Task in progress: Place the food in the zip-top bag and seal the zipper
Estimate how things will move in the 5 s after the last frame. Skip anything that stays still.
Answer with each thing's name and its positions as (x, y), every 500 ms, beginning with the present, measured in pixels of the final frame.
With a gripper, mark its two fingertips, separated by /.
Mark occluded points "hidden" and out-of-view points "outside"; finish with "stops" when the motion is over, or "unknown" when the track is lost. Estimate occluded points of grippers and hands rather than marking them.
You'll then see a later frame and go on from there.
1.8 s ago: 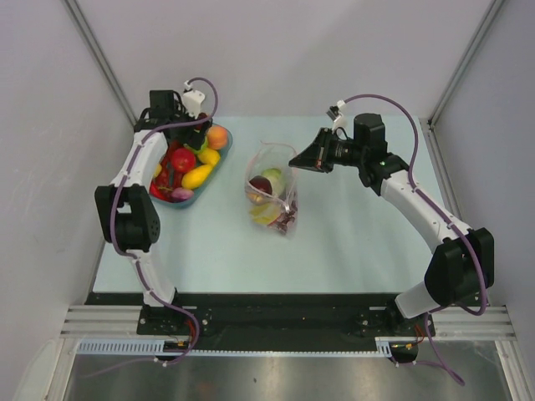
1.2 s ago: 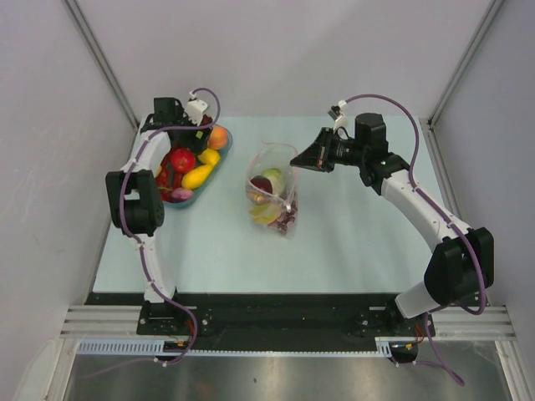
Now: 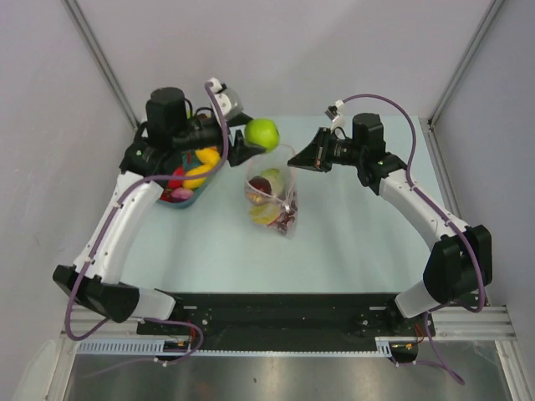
clear zip-top bag: (273, 189) (273, 189) (277, 187) (285, 190) (295, 193) (296, 195) (296, 196) (296, 196) (294, 196) (295, 196) (297, 192)
green apple: (262, 134) (275, 159) (278, 169) (287, 173) (303, 183) (307, 199) (308, 201) (307, 201) (306, 201) (306, 201) (310, 198)
bright red apple: (174, 175) (171, 175) (171, 175) (171, 175) (171, 175) (171, 175) (170, 176) (172, 167) (179, 137) (278, 150) (292, 165)
dark red apple: (259, 189) (259, 191) (263, 192) (271, 195) (281, 197) (281, 199) (281, 200) (280, 200) (279, 200) (279, 200) (281, 195)
yellow star fruit: (265, 213) (265, 213) (269, 212) (277, 216) (292, 220) (292, 222) (292, 223) (291, 223) (290, 224) (290, 224) (293, 219)
robot's left gripper: (253, 122)/(264, 146) (266, 152)/(280, 170) (256, 137)/(276, 156) (175, 147)/(200, 150) (193, 164)/(214, 169) (172, 162)/(197, 166) (163, 165)/(185, 178) (166, 169)/(184, 182) (167, 143)/(186, 156) (270, 135)/(282, 159) (283, 153)/(300, 174)
robot's right gripper: (289, 163)/(289, 163) (291, 162)/(291, 162) (301, 156)/(301, 156) (304, 160)/(304, 160) (308, 165)/(308, 165) (307, 166)/(307, 166) (308, 168)/(308, 168) (309, 167)/(309, 167) (308, 168)/(308, 168) (304, 165)/(304, 165) (306, 162)/(306, 162)

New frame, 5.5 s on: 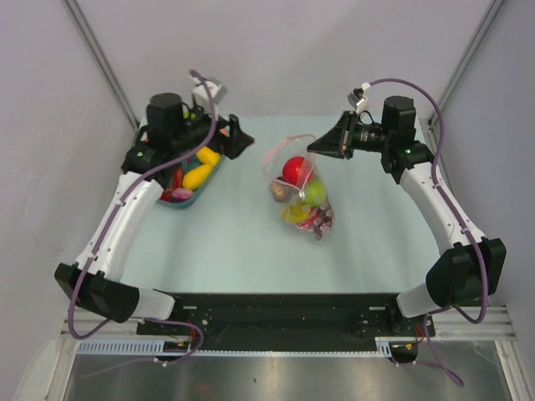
clear zip-top bag: (299, 185) (298, 197) (299, 198) (299, 198) (299, 198) (299, 198) (298, 198) (298, 198) (299, 199) (307, 203) (306, 200)
green apple: (313, 193) (310, 209) (311, 210) (311, 210) (311, 210) (311, 210) (311, 210) (310, 210) (312, 210) (320, 212) (322, 210)
bright red apple: (297, 171) (301, 181) (303, 182) (303, 182) (303, 182) (303, 182) (302, 182) (301, 182) (303, 183) stops
red chili pepper: (151, 186) (151, 186) (151, 186) (151, 186) (152, 186) (153, 183) (161, 167) (227, 140) (289, 179) (297, 198) (293, 194)
dark red apple: (282, 189) (280, 197) (282, 197) (282, 197) (282, 197) (282, 197) (282, 198) (280, 198) (282, 199) (290, 208) (287, 206)
yellow star fruit: (295, 213) (287, 222) (288, 223) (288, 223) (288, 223) (288, 223) (288, 223) (288, 223) (290, 225) (302, 230) (300, 227)
robot's left gripper: (232, 125)/(255, 140) (143, 156)/(172, 154) (127, 183)/(149, 176) (135, 176)/(151, 171) (140, 173)/(151, 170) (144, 173)/(150, 172) (142, 144)/(148, 145) (223, 105)/(229, 110) (290, 160)/(294, 166) (297, 182)/(300, 188) (295, 176)/(298, 182)
robot's right gripper: (308, 148)/(308, 148) (317, 170)/(317, 170) (320, 172)/(320, 172) (320, 173)/(320, 173) (320, 173)/(320, 173) (319, 173)/(319, 173) (317, 172)/(317, 172) (313, 171)/(313, 171) (314, 169)/(314, 169) stops

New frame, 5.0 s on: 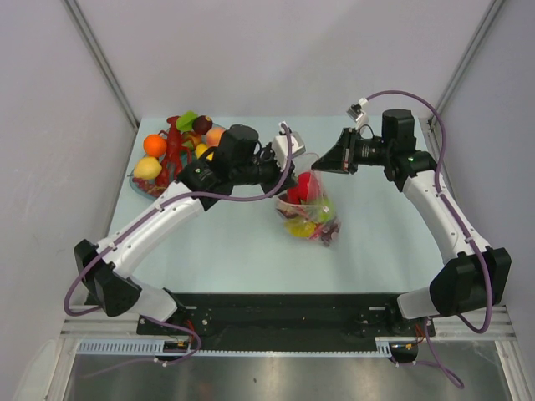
clear zip-top bag: (306, 200) (304, 200) (303, 203) (308, 208) (305, 204) (301, 212) (296, 235) (292, 219) stops
green apple: (322, 210) (319, 211) (317, 214) (323, 215) (318, 216) (313, 221) (303, 233) (296, 218) (296, 220) stops
bright red apple: (307, 185) (307, 185) (306, 188) (308, 191) (303, 190) (302, 198) (304, 225) (280, 210) stops
red chili pepper: (293, 195) (288, 182) (300, 200) (311, 225) (306, 226) (306, 232) (317, 244) (309, 221) (310, 223) stops
dark red apple: (288, 206) (285, 201) (286, 208) (288, 217) (288, 215) (286, 223) (287, 242) (279, 230) stops
yellow star fruit: (300, 227) (297, 224) (293, 226) (298, 234) (292, 231) (293, 234) (302, 248) (298, 236) stops
robot's left gripper: (295, 178)/(298, 183) (290, 158)/(294, 164) (301, 178)/(304, 184) (308, 203)/(309, 209) (286, 187)/(287, 217) (286, 217)/(286, 218) (300, 218)/(300, 218) (293, 202)/(293, 202) (293, 207)/(293, 207) (292, 211)/(292, 211) (285, 184)/(290, 204)
robot's right gripper: (313, 166)/(313, 166) (312, 167)/(312, 167) (311, 166)/(311, 166) (310, 166)/(310, 166) (310, 167)/(310, 167) (303, 171)/(303, 171) (301, 164)/(305, 164) (337, 196)/(345, 183) (315, 209)/(320, 187) (303, 202)/(304, 195) (305, 201)/(305, 201)

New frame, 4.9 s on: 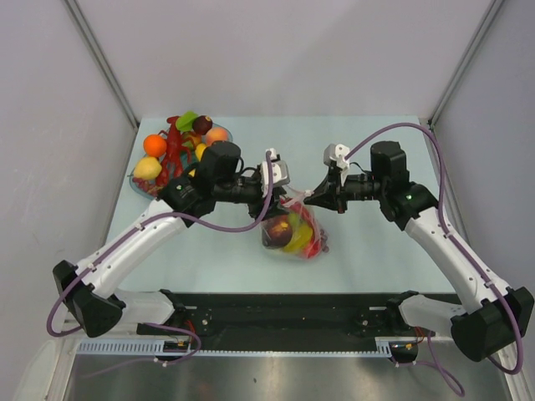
clear zip-top bag: (293, 222) (290, 224) (292, 224) (296, 222) (304, 219) (306, 216) (305, 211) (304, 174) (304, 174) (303, 194) (303, 196)
green apple: (293, 222) (294, 222) (295, 221) (297, 219) (305, 216) (308, 215) (308, 211) (292, 185) (296, 177) (309, 180) (309, 180)
bright red apple: (279, 212) (278, 213) (278, 212) (283, 210) (291, 206) (292, 204) (294, 199) (295, 161) (294, 168) (291, 196) (289, 198)
red chili pepper: (311, 226) (313, 227) (313, 226) (315, 222) (320, 216) (323, 212) (325, 208) (323, 173) (319, 176) (314, 197) (313, 200)
dark red apple: (278, 233) (280, 234) (282, 233) (285, 230) (293, 225) (295, 223) (298, 219) (301, 181) (301, 187) (300, 214) (301, 216)
yellow star fruit: (298, 238) (301, 238) (303, 236) (305, 234) (311, 231) (313, 230) (316, 225) (315, 190) (316, 188) (318, 203) (319, 205)
robot's left gripper: (286, 194)/(289, 211) (306, 180)/(309, 203) (314, 195)/(314, 196) (304, 193)/(304, 193) (280, 195)/(280, 195) (267, 191)/(267, 192) (247, 187)/(247, 187) (259, 145)/(260, 145) (258, 160)/(258, 160) (257, 226)/(257, 226) (250, 208)/(260, 234)
robot's right gripper: (304, 200)/(304, 200) (307, 201)/(307, 201) (309, 200)/(309, 200) (314, 198)/(314, 198) (330, 192)/(330, 192) (337, 192)/(337, 192) (346, 190)/(346, 190) (348, 147)/(348, 147) (337, 154)/(337, 154) (334, 223)/(334, 223) (350, 233)/(355, 208)

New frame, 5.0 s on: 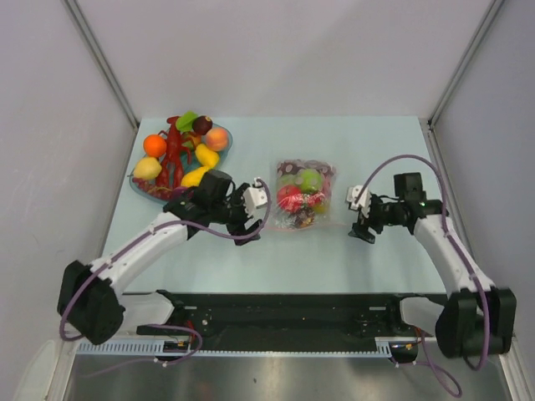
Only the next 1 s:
robot's left gripper: (251, 212)/(259, 236) (212, 134)/(236, 150) (183, 169)/(207, 172)
robot's right gripper: (348, 234)/(353, 210) (361, 166)/(386, 149) (379, 162)/(403, 161)

